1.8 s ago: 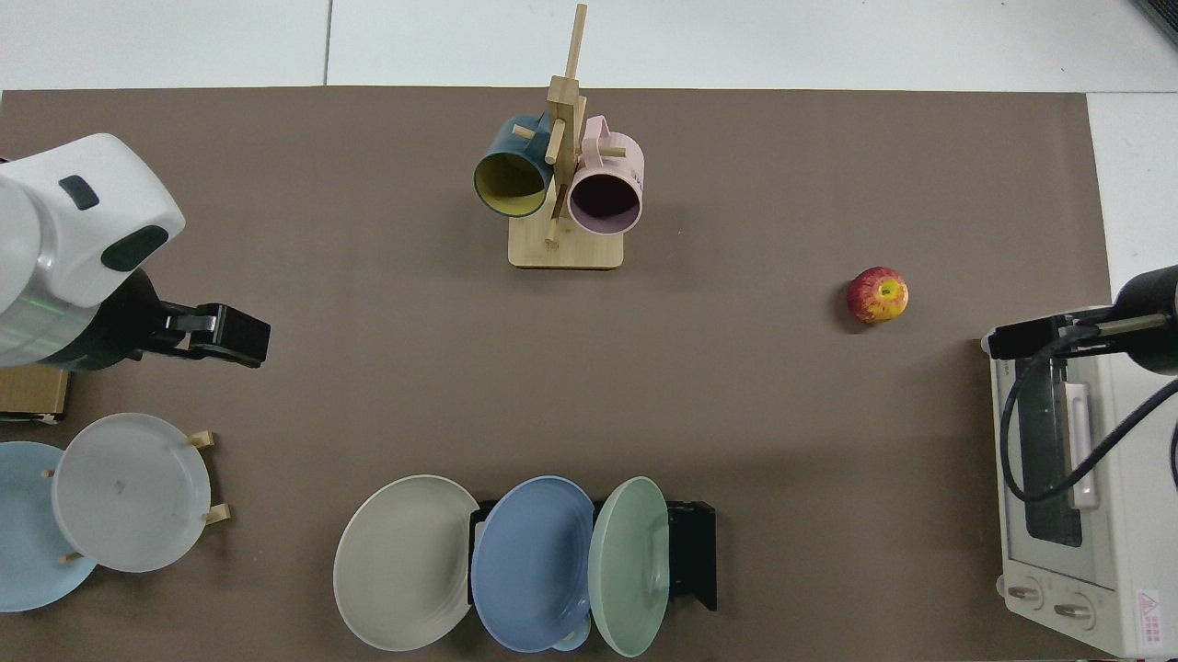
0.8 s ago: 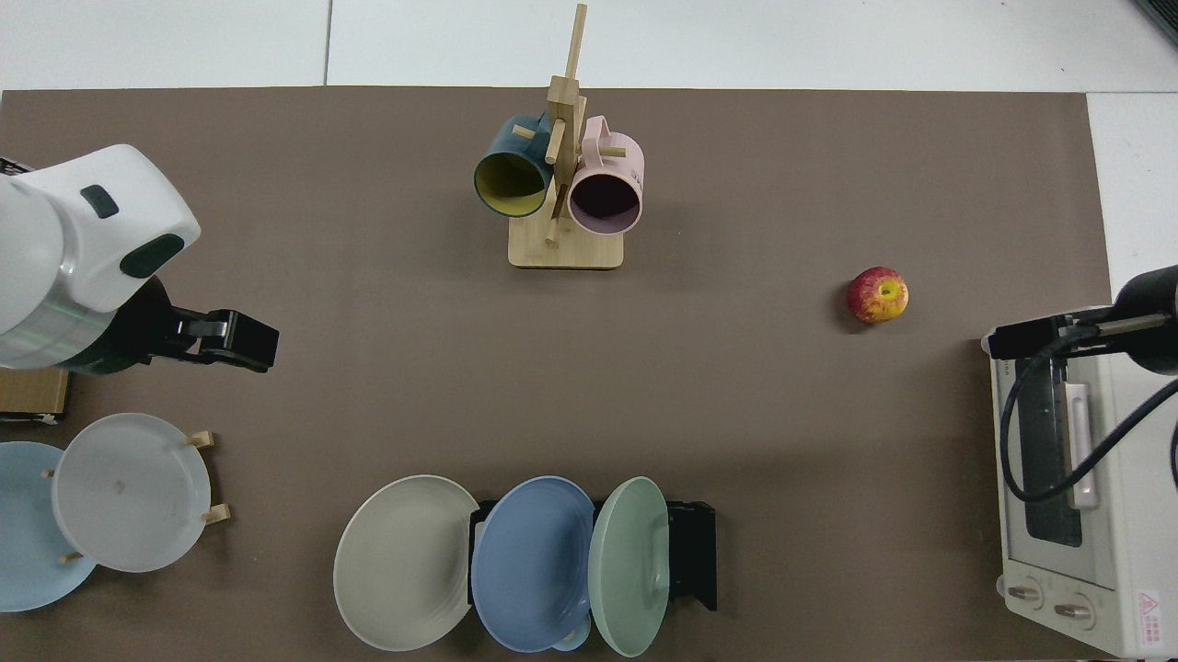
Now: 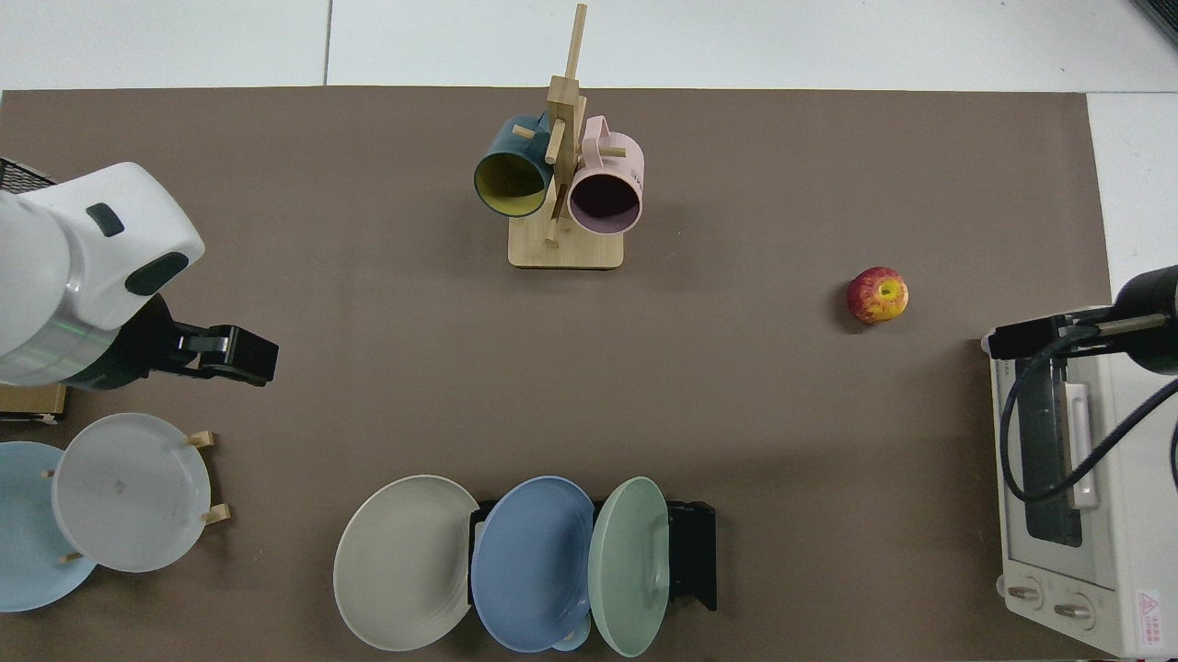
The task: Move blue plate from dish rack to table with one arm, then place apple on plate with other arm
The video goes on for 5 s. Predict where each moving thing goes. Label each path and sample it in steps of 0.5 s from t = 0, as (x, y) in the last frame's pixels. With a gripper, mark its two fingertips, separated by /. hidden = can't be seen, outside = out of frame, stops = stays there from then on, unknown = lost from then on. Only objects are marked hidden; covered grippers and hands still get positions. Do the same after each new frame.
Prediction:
blue plate: (534, 563) (534, 563) (534, 563) (534, 563) (536, 563) (529, 567) (504, 564) (488, 472) (507, 397) (539, 393) (546, 390)
robot's left gripper: (271, 390)/(164, 383) (410, 477)/(322, 464) (513, 546)/(434, 532) (530, 547)/(470, 542) (527, 549)/(489, 545) (504, 550)/(491, 549) (457, 529)/(443, 530) (433, 413)/(422, 415) (478, 374)/(468, 376) (507, 381)/(496, 383) (526, 378)/(476, 386)
robot's right gripper: (1092, 339)/(1000, 348) (1092, 339)/(1000, 348) (1092, 339)/(1000, 348) (1098, 339)/(1005, 348) (1077, 288)/(986, 298) (938, 262)/(868, 272) (929, 272)/(867, 283) (915, 281)/(854, 289) (908, 282)/(848, 291) (899, 286)/(850, 292) (898, 278)/(853, 285)

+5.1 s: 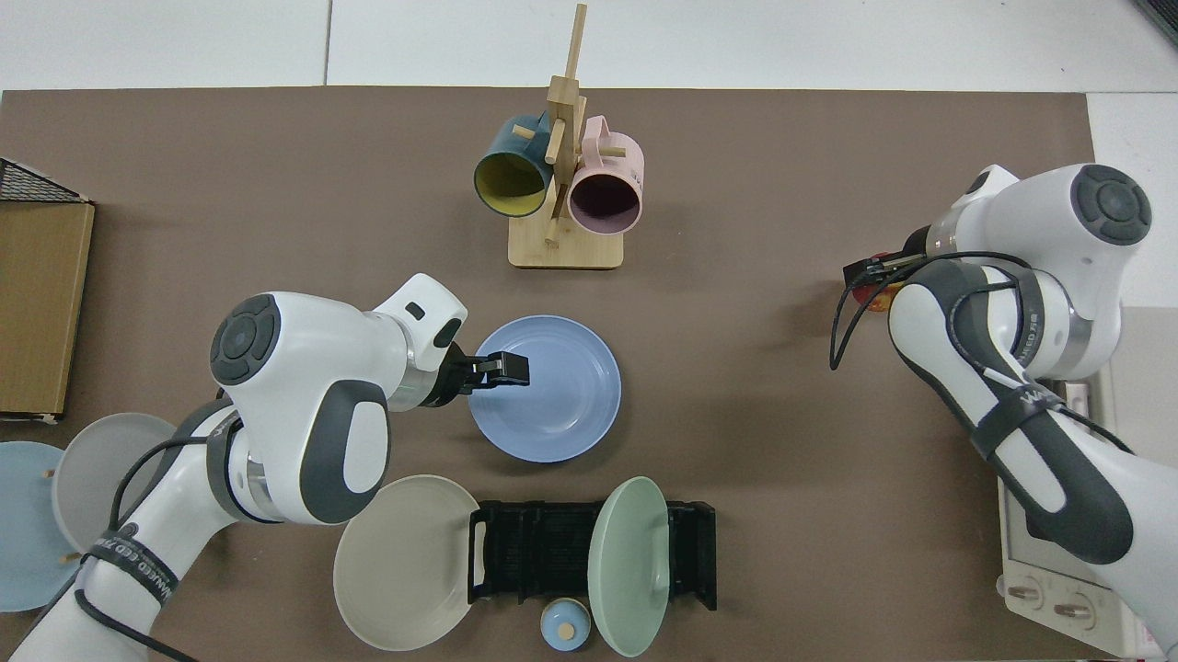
red-yellow apple: (878, 287) (857, 290) (671, 376) (578, 414) (558, 421) hidden hidden hidden (536, 403) stops
robot's left gripper: (527, 377)/(474, 386) (404, 375)/(324, 372) (297, 371)/(195, 360) (285, 369)/(177, 351) (266, 357)/(158, 342) (266, 353)/(159, 338) (261, 351)/(152, 337) (259, 348)/(150, 339) (234, 345)/(120, 338) (226, 345)/(111, 339) (225, 345)/(110, 339)
robot's right gripper: (898, 271)/(852, 279) (841, 291)/(787, 295) (696, 366)/(639, 361) (594, 407)/(539, 401) (576, 413)/(524, 407) (565, 408)/(515, 403) (560, 399)/(510, 393) (569, 397)/(504, 390) (651, 332)/(577, 321) (841, 283)/(756, 287) (991, 310)/(901, 319)

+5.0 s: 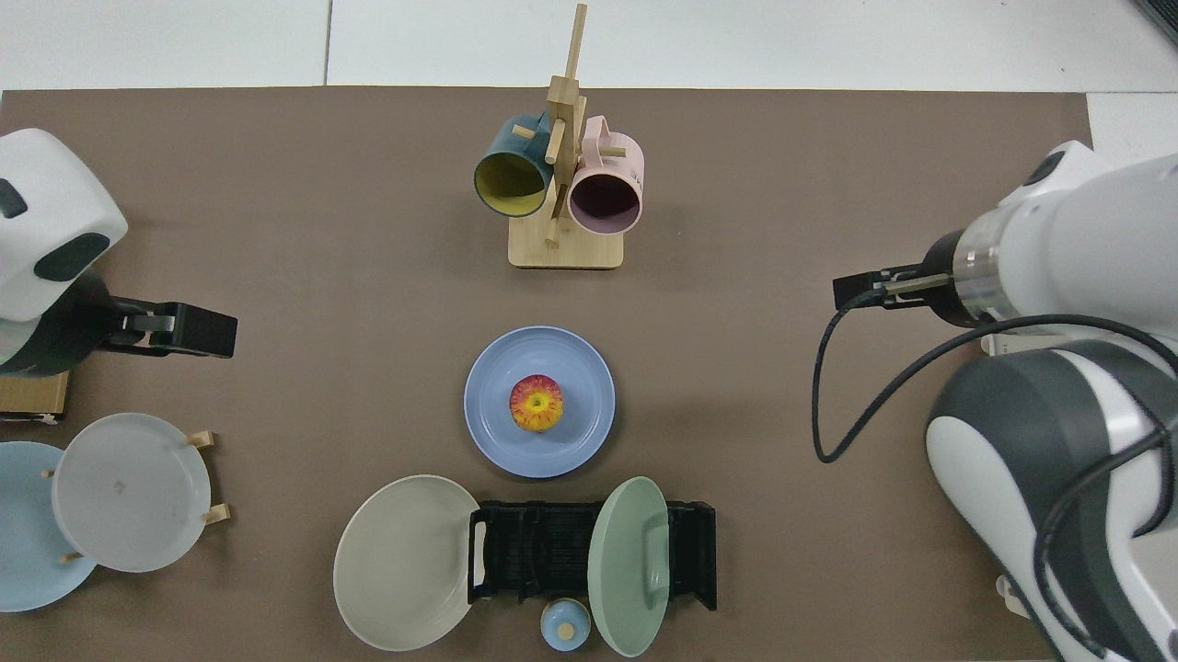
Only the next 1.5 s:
robot's right gripper: (994, 311)/(903, 320) (1068, 330)/(971, 339) (1076, 331)/(978, 340) (1095, 331)/(997, 337)

